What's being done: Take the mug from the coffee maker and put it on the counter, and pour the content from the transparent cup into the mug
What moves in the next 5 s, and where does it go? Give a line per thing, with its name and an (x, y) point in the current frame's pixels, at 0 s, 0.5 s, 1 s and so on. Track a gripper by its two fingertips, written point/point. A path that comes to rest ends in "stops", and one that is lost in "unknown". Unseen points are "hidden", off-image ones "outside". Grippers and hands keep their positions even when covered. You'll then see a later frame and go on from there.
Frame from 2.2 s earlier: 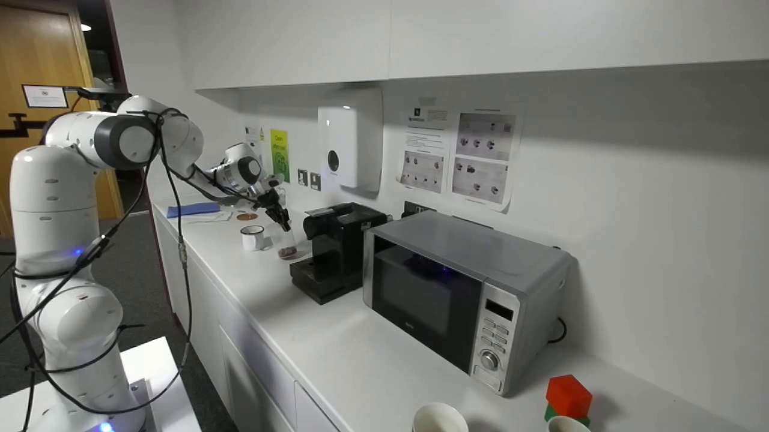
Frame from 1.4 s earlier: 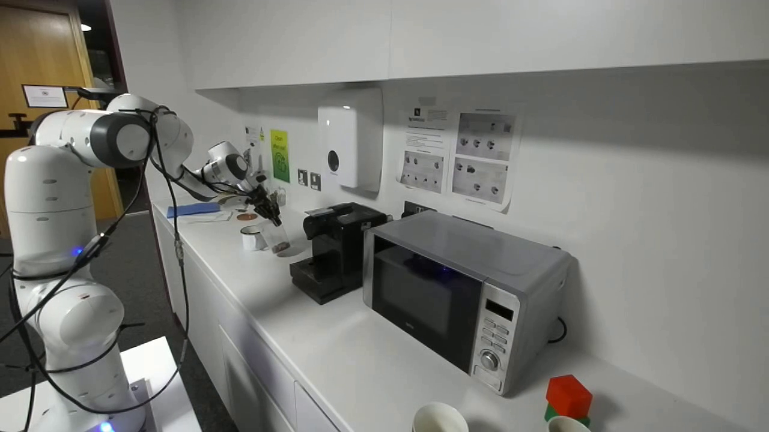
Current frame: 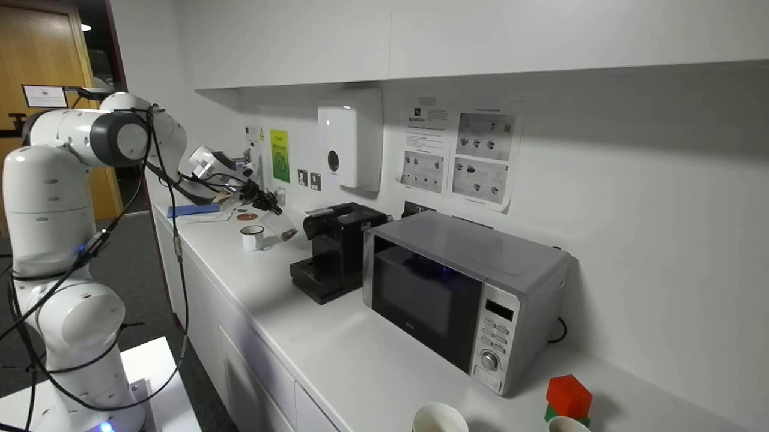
gripper: (282, 212)/(280, 213) (279, 214)/(278, 214) (279, 217)/(278, 218) (279, 218)/(278, 218) (278, 224)/(277, 225) (275, 219)/(274, 219) (267, 209)/(266, 210) (266, 210)/(266, 211) (267, 213)/(267, 214) (264, 213)/(264, 214) (261, 209)/(261, 210)

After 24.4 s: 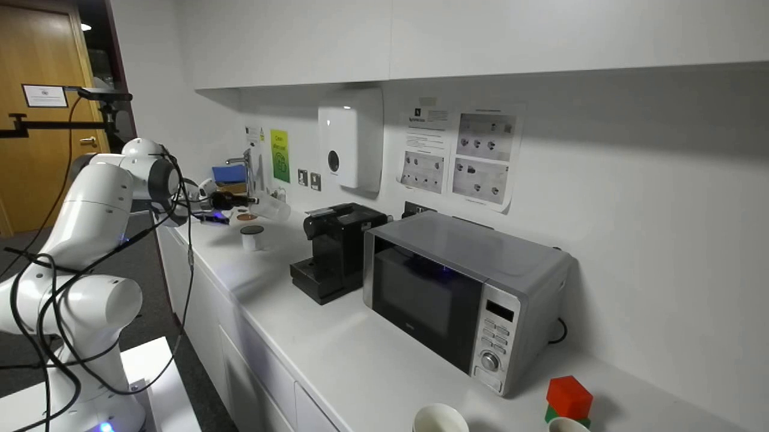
transparent plastic cup: (270, 208) (271, 210) (272, 212) (272, 213) (273, 215) (274, 217) (278, 219) (282, 221) (287, 225) (291, 229) (290, 233)
gripper: (257, 200)/(259, 201) (259, 204)/(260, 204) (259, 205)/(260, 205) (259, 205)/(260, 205) (259, 209)/(260, 209) (259, 210)/(260, 210) (262, 213)/(263, 213) (266, 216)/(268, 215) (270, 219)/(271, 217) (274, 224)/(275, 223) (275, 230)/(276, 229)

